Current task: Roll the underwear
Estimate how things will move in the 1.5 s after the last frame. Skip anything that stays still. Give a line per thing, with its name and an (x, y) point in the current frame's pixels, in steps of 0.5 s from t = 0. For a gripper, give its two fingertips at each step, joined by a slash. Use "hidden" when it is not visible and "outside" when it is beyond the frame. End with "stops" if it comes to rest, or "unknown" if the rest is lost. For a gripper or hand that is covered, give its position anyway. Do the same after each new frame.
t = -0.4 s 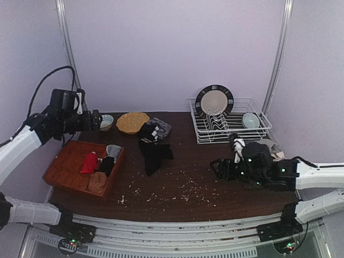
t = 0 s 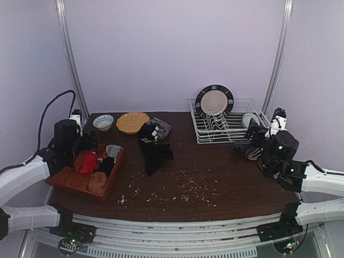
left gripper: (97, 143)/(95, 133) (100, 157)/(99, 148) (102, 156)/(101, 148) (100, 152)/(99, 144)
right gripper: (246, 137)/(253, 119) (246, 154)/(259, 145) (252, 148)/(258, 144) (253, 146)/(258, 142)

